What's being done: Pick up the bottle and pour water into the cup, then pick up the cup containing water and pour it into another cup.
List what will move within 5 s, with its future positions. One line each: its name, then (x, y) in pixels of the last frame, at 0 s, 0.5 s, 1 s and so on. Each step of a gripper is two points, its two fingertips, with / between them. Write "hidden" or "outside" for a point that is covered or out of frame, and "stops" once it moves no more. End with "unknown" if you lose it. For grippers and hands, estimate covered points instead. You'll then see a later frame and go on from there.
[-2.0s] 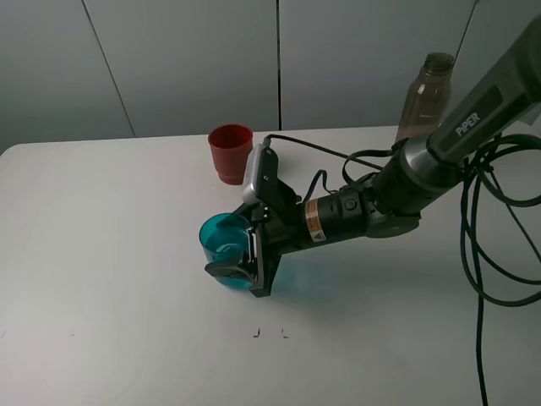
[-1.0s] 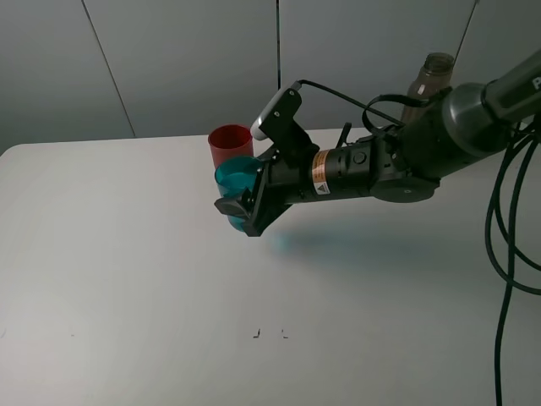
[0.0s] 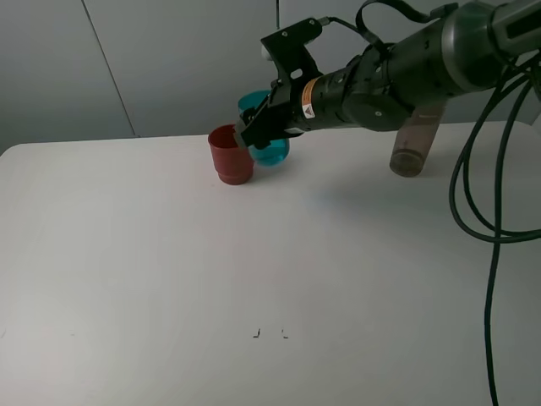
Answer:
teal translucent cup: (265, 128) (263, 97) (264, 81) (269, 89) (268, 87) (268, 85) (267, 88) (266, 91) (263, 90) (262, 92) (261, 94)
black robot gripper: (235, 134)/(247, 112) (229, 100)/(243, 81) (228, 82)/(243, 66) (235, 91)/(250, 74) (238, 99)/(250, 75) (244, 108)/(251, 72) (246, 115)/(253, 73) (248, 121)/(255, 74) (245, 120)/(254, 72) (249, 124)/(254, 72) (253, 129)/(253, 70)

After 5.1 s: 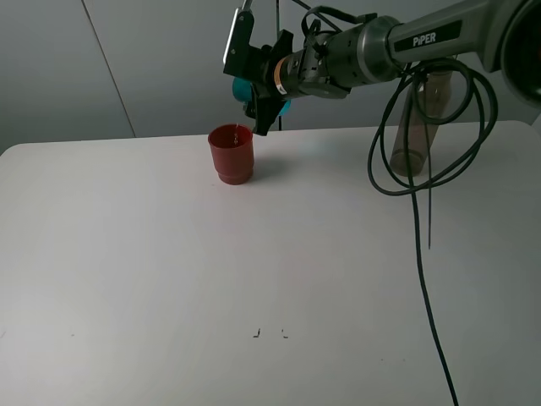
teal translucent cup: (260, 95) (258, 94) (261, 93) (259, 87) (257, 82) (256, 78) stops
black robot gripper: (254, 129)/(253, 70) (255, 133)/(252, 67) (262, 134)/(255, 63) (262, 130)/(253, 57) (263, 125)/(250, 52) (264, 121)/(247, 48) (266, 121)/(243, 48) (269, 120)/(240, 48) (271, 118)/(236, 48) (274, 118)/(233, 50) (275, 117)/(230, 51)

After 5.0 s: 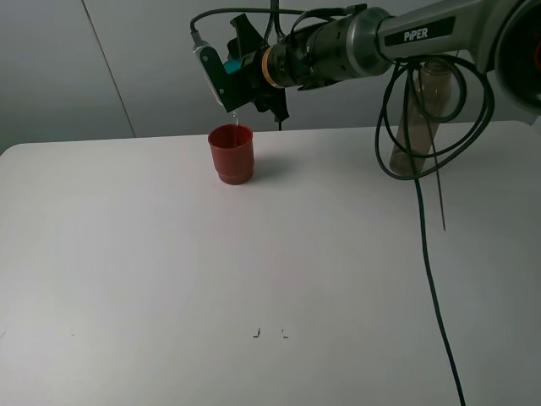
teal translucent cup: (254, 76) (249, 77) (246, 77) (244, 77) (242, 77) (242, 65) (266, 56) (318, 89) (364, 138) (372, 175) (369, 189)
black robot gripper: (275, 117)/(231, 51) (274, 116)/(225, 53) (272, 116)/(221, 54) (271, 116)/(218, 54) (270, 117)/(216, 54) (238, 105)/(232, 45) (237, 69)/(249, 41) (287, 89)/(302, 73) (335, 134)/(355, 124) (343, 172)/(363, 158) (339, 187)/(359, 172)

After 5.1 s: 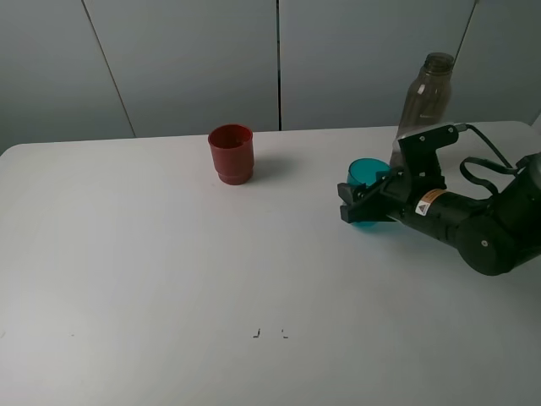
black robot gripper: (338, 190)/(358, 175) (332, 186)/(352, 172) (330, 187)/(351, 171) (331, 207)/(377, 169) (412, 214)/(442, 178) (494, 220)/(507, 187) (536, 223)/(539, 191) outside outside outside outside

